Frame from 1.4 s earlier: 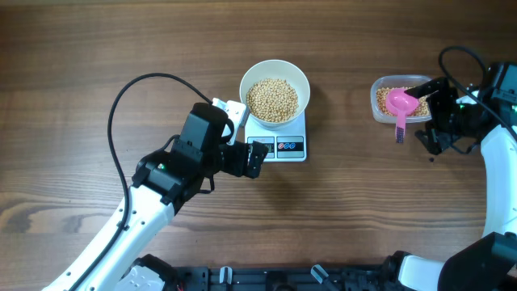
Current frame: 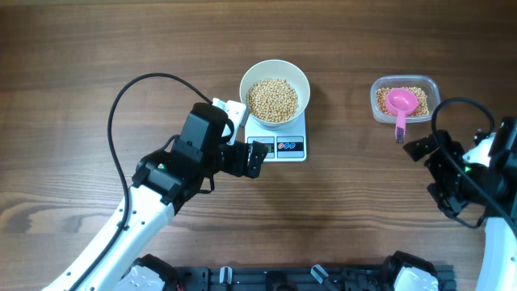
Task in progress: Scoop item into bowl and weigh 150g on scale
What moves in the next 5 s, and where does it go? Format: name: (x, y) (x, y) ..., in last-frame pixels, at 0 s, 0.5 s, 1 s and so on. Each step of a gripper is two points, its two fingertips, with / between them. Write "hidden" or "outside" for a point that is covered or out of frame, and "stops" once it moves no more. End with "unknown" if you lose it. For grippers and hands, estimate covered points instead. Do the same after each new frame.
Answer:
robot's left gripper: (229, 138)/(267, 151) (229, 138)/(267, 151) (229, 138)/(267, 151) (229, 138)/(267, 151) (229, 138)/(267, 151) (229, 138)/(267, 151) (229, 138)/(267, 151) (229, 138)/(267, 151) (226, 139)/(263, 151) (179, 140)/(220, 147) (151, 153)/(192, 155)
robot's right gripper: (406, 146)/(429, 185) (414, 118)/(447, 146) (384, 133)/(434, 128) (375, 147)/(421, 143) stops

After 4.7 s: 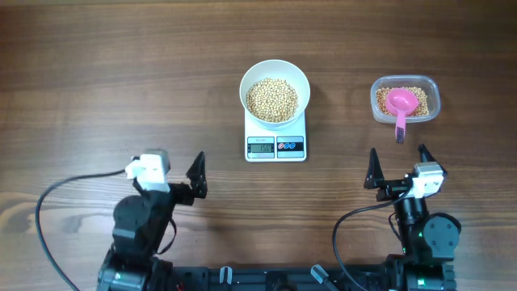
robot's left gripper: (162, 150)/(202, 153) (144, 153)/(186, 154) (141, 149)/(183, 150) (138, 155)/(179, 153) (125, 155)/(170, 153) stops

